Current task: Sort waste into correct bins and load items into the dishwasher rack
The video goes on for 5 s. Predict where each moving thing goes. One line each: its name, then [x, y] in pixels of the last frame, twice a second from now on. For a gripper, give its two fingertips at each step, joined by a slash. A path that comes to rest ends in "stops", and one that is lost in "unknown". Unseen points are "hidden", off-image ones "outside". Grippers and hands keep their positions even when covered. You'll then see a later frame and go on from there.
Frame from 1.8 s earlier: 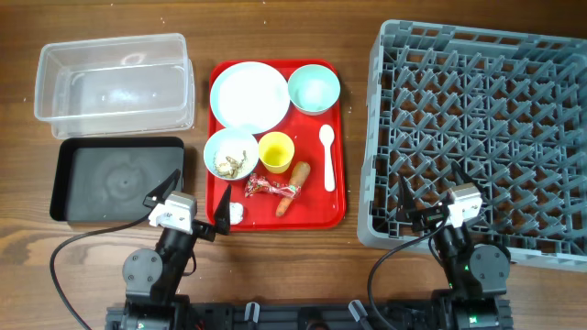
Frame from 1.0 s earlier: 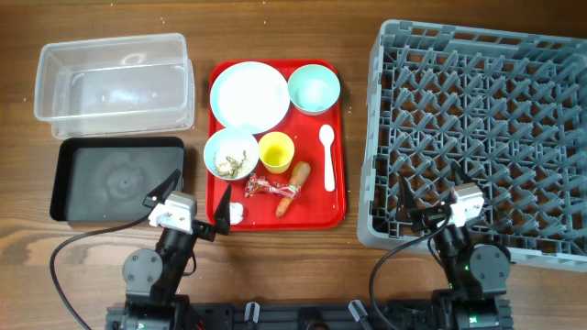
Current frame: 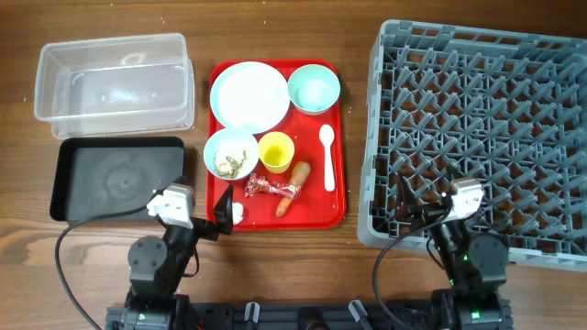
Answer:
yellow cup: [276, 152] [276, 152] [276, 152] [276, 152] [279, 152] [296, 134] [329, 117] [344, 123] [345, 122] [360, 124] [433, 173]
carrot: [293, 188] [293, 188] [293, 188] [293, 188] [296, 189] [300, 200] [300, 210] [300, 203] stops
robot's left gripper: [186, 176]/[230, 187] [186, 164]/[229, 162] [183, 153]/[229, 145] [236, 143]/[271, 141] [265, 151]/[272, 151] [270, 135]/[270, 135] [312, 118]/[312, 118] [336, 124]/[336, 124] [336, 120]/[336, 120] [322, 127]/[334, 120] [222, 142]/[249, 135]
robot's right gripper: [399, 176]/[445, 167] [399, 149]/[446, 142] [398, 156]/[445, 151] [398, 155]/[445, 150] [398, 155]/[445, 150] [414, 134]/[462, 140] [351, 131]/[376, 111] [350, 139]/[360, 120] [351, 138]/[359, 122] [356, 134]/[371, 126] [487, 125]/[502, 132]

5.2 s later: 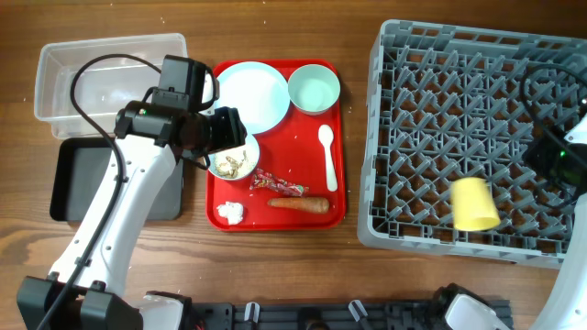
yellow cup: [474, 204] [468, 199] [468, 199] [475, 208] [472, 210] [464, 204] [476, 192] [476, 185] [475, 179] [441, 163] [384, 140]
robot's right gripper: [531, 150]/[541, 157] [517, 156]/[531, 166] [496, 167]/[517, 185] [470, 179]/[495, 202] [457, 185]/[486, 211] [446, 177]/[474, 206] [476, 143]/[497, 161] [483, 144]/[508, 163] [479, 161]/[497, 176] [470, 162]/[470, 162] [414, 136]/[414, 136]

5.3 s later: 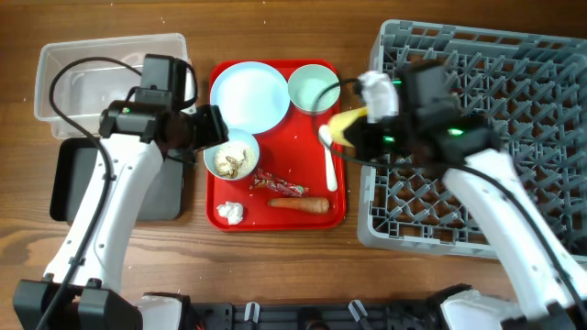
yellow cup: [350, 126] [299, 161] [297, 169] [297, 169] [301, 168] [281, 106] [297, 93] [313, 104] [313, 108] [339, 114] [468, 134]
robot's left gripper: [198, 139]/[226, 130] [187, 141]/[215, 130] [195, 137]/[223, 125] [262, 152]/[293, 150] [286, 168]/[288, 168] [258, 100]/[258, 100] [287, 101]/[287, 101] [297, 107]/[297, 107] [302, 107]/[302, 107] [280, 120]/[295, 110] [216, 137]/[243, 128]
robot's right gripper: [341, 135]/[341, 135] [292, 168]/[302, 163] [313, 128]/[340, 120] [394, 113]/[428, 120] [395, 116]/[428, 123] [376, 102]/[407, 105] [324, 121]/[337, 95] [326, 124]/[326, 98] [319, 122]/[321, 101] [327, 122]/[344, 112] [472, 130]/[502, 145]

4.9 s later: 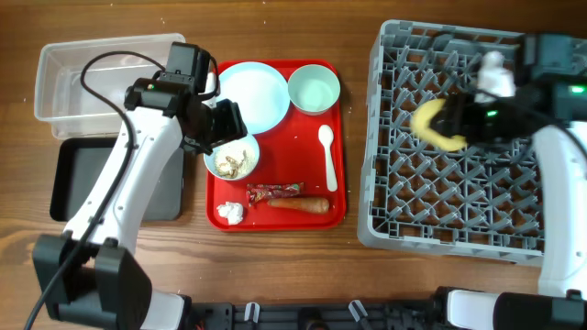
yellow cup: [438, 125] [521, 155] [530, 169] [532, 172] hidden hidden hidden hidden hidden hidden hidden
robot's left gripper: [220, 140]/[246, 131] [215, 136]/[241, 128] [214, 138]/[241, 130] [212, 141]/[242, 131] [209, 145]/[240, 135] [211, 199]/[243, 189] [217, 210]/[242, 201] [223, 213]/[236, 208] [229, 191]/[229, 191] [144, 60]/[144, 60] [131, 62]/[152, 48]
robot's right gripper: [437, 124]/[466, 134] [532, 154]/[557, 178] [522, 153]/[555, 185] [484, 112]/[518, 136] [366, 117]/[407, 115] [373, 118]/[417, 115] [374, 119]/[419, 116] [375, 120]/[419, 117] [378, 122]/[424, 119] [380, 124]/[426, 121] [380, 127]/[426, 124]

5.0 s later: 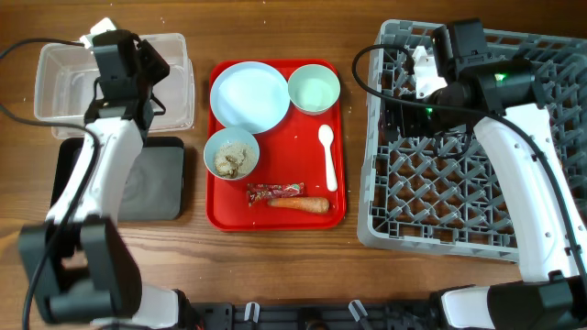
red candy wrapper: [274, 192] [274, 192] [274, 192] [274, 192] [274, 193] [273, 195] [267, 196] [263, 196] hidden hidden hidden
robot's left gripper: [131, 62]/[152, 48] [248, 152]/[274, 151] [277, 168]/[299, 186] [281, 168]/[302, 185] [281, 178]/[301, 194] [290, 192]/[290, 192] [275, 184]/[294, 198] [278, 174]/[298, 190] [286, 181]/[286, 181] [286, 142]/[286, 142] [124, 33]/[125, 33]

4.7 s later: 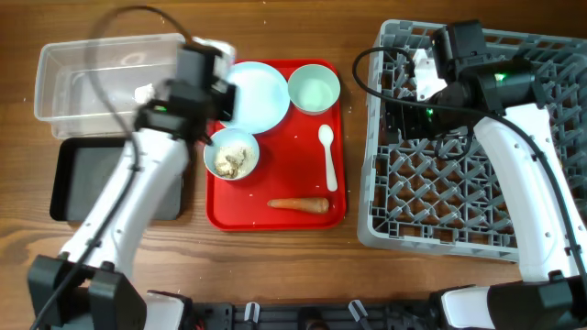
red candy wrapper: hidden [150, 90] [169, 88] hidden [167, 87] stops
light blue bowl: [231, 154] [231, 154] [231, 154] [231, 154] [231, 154] [233, 154] [234, 154] [190, 156] [147, 159] [142, 157] [137, 156]
rice and food scraps: [233, 159] [233, 159] [233, 159] [233, 159] [233, 159] [235, 160] [235, 161] [190, 162] [144, 162] [138, 171] [133, 181]
robot's left gripper: [215, 87]/[215, 87] [138, 42]/[138, 42] [148, 70]/[172, 65] [171, 114]/[211, 102] [244, 131]/[286, 126] [256, 150]/[280, 146] [264, 153]/[264, 153] [250, 154]/[250, 154] [168, 136]/[168, 136] [140, 137]/[140, 136] [130, 137]/[130, 137]
robot's right gripper: [382, 130]/[428, 127] [382, 130]/[428, 127] [382, 132]/[429, 129] [381, 132]/[430, 129] [381, 133]/[430, 130] [381, 133]/[430, 131] [381, 135]/[430, 132] [382, 136]/[431, 134] [382, 139]/[431, 137] stops

